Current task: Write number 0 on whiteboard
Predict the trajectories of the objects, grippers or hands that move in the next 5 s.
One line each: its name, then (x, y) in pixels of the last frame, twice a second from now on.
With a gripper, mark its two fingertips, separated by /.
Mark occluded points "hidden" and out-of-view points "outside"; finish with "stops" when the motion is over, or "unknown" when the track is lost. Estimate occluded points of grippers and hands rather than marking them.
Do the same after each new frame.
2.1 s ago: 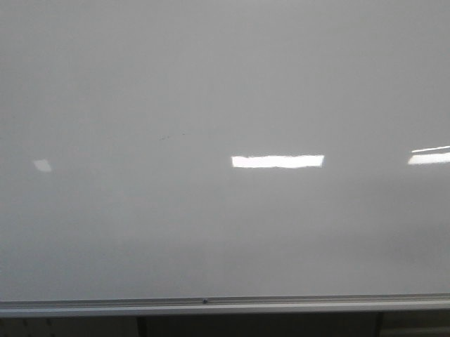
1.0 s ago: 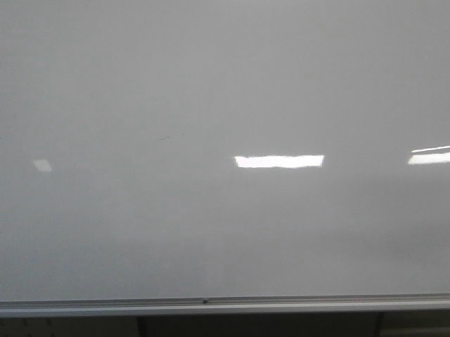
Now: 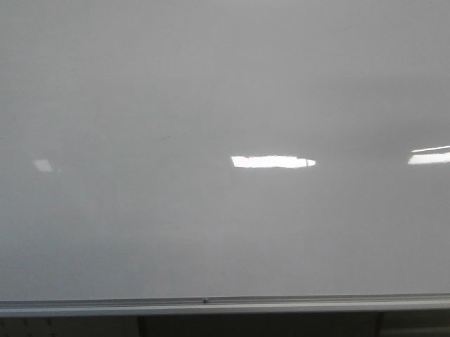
white marker with black tip and tape wrapping: hidden hidden hidden hidden hidden hidden hidden (52, 98) (153, 131) (159, 128) (159, 128)
robot's left gripper: outside outside outside outside outside outside outside (33, 127)/(41, 128) (115, 170)/(118, 169) (111, 172)/(111, 170) (111, 173)/(111, 171)
robot's right gripper: outside outside outside outside outside outside outside outside outside outside/(330, 44) (222, 3)/(250, 65)

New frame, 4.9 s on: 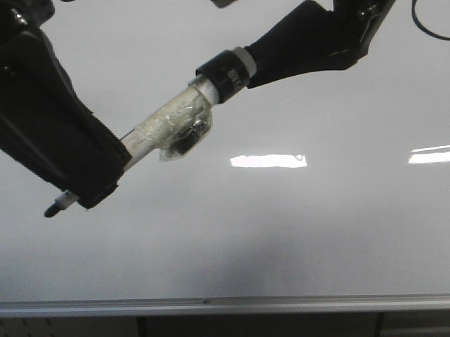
white marker with black tip and tape wrapping: (159, 128) (159, 128) (159, 127) (181, 158) (334, 126) (398, 73) (357, 17) (336, 8) (334, 16) (340, 55) (382, 59)
robot's left gripper: (111, 173)/(111, 171) (111, 172)/(111, 170) (112, 170)/(111, 168) (124, 162)/(124, 148) (126, 160)/(127, 146) (126, 154)/(126, 154) stops
robot's right gripper: outside/(253, 57) (195, 25)/(227, 86) (207, 57)/(219, 79) (221, 78)/(232, 96) (325, 135)/(336, 140) outside outside outside outside (337, 5)/(352, 4) (370, 14)/(386, 12)

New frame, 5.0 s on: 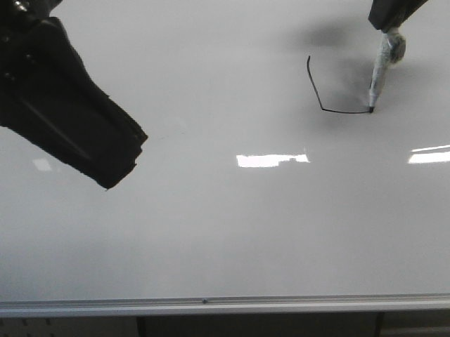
white marker with black tip and tape wrapping: (383, 59) (382, 23) (364, 8) (328, 12) (278, 26) (219, 47) (159, 67) (134, 78) (80, 95) (4, 65) hidden
robot's left gripper: (129, 152)/(129, 152) (129, 152)/(129, 152) (129, 152)/(129, 152) (129, 152)/(129, 152) (130, 150)/(130, 150) (149, 135)/(162, 96) (158, 122)/(167, 92) (160, 114)/(162, 107) (114, 157)/(116, 156) outside outside
robot's right gripper: (372, 13)/(387, 12) outside outside outside outside outside/(255, 13) outside/(196, 4) outside/(190, 15) outside outside outside

